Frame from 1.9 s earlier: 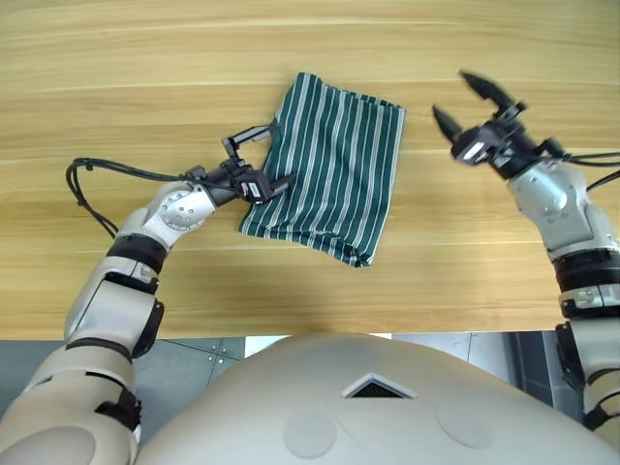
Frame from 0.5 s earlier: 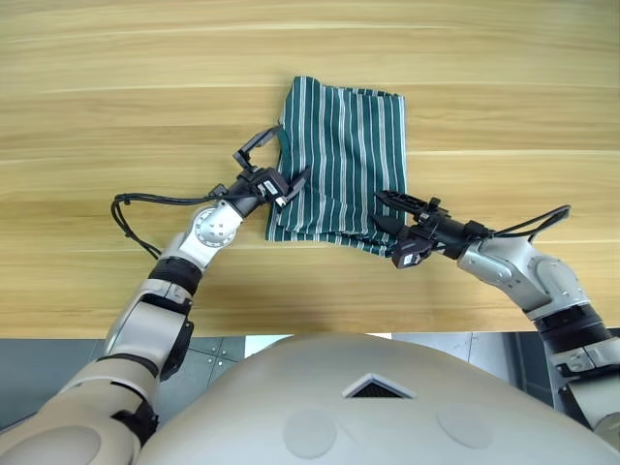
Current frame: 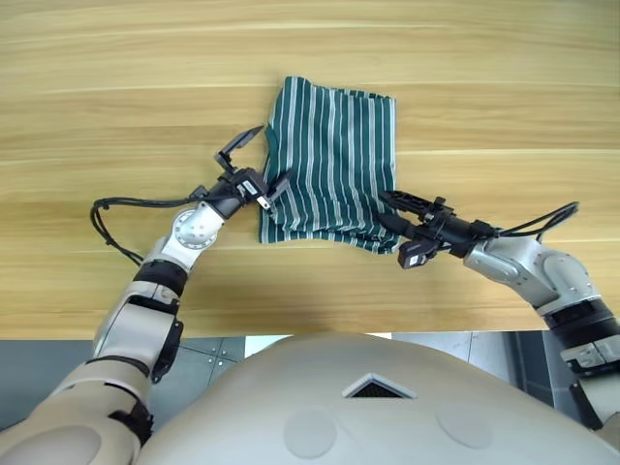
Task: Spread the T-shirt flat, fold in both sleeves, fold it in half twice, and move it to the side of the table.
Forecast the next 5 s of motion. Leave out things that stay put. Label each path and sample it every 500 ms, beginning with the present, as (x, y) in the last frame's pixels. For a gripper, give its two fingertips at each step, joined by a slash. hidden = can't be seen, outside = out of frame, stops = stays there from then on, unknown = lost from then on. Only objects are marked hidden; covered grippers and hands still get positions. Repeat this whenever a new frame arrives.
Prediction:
green and white striped T-shirt: (330, 167) (325, 168) (318, 172) (312, 177) (312, 178) (314, 178) (315, 178) (317, 178) (316, 205) (311, 209) (303, 184)
left gripper: (264, 125)/(293, 170) (198, 65)/(261, 119) (169, 90)/(229, 139) (139, 114)/(197, 159) (197, 171)/(220, 216) (258, 200)/(256, 244) (268, 215)/(265, 240) (278, 231)/(274, 235) (282, 265)/(281, 275) (277, 254)/(280, 266) (260, 199)/(269, 209)
right gripper: (374, 215)/(378, 195) (420, 90)/(467, 52) (415, 156)/(444, 124) (409, 221)/(421, 195) (399, 242)/(401, 218) (386, 246)/(383, 225) (380, 245)/(376, 231) (373, 244)/(368, 237) (387, 254)/(384, 245) (385, 225)/(382, 212) (357, 159)/(354, 141)

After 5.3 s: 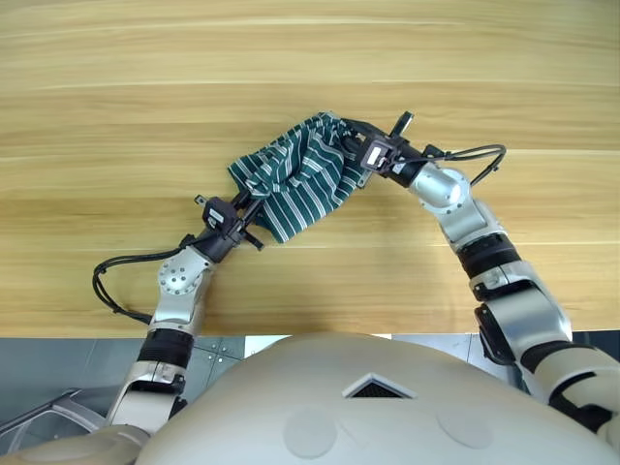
green and white striped T-shirt: (300, 176) (301, 163) (316, 137) (314, 138) (314, 138) (315, 137) (413, 110) (527, 129) (563, 152) (564, 157) (565, 158)
left gripper: (251, 189)/(263, 198) (222, 147)/(249, 167) (193, 118)/(243, 126) (175, 114)/(224, 113) (175, 112)/(222, 110) (175, 112)/(223, 109) (173, 110)/(219, 106) (148, 110)/(194, 100) (116, 111)/(169, 95) (122, 104)/(181, 90) (235, 79)/(282, 86)
right gripper: (340, 137)/(339, 119) (319, 122)/(344, 91) (348, 102)/(373, 85) (348, 35)/(384, 15) (286, 123)/(308, 91) (310, 128)/(327, 101) (408, 112)/(428, 92) (529, 147)/(535, 124) (460, 136)/(471, 113) (326, 92)/(357, 75) (371, 90)/(407, 82)

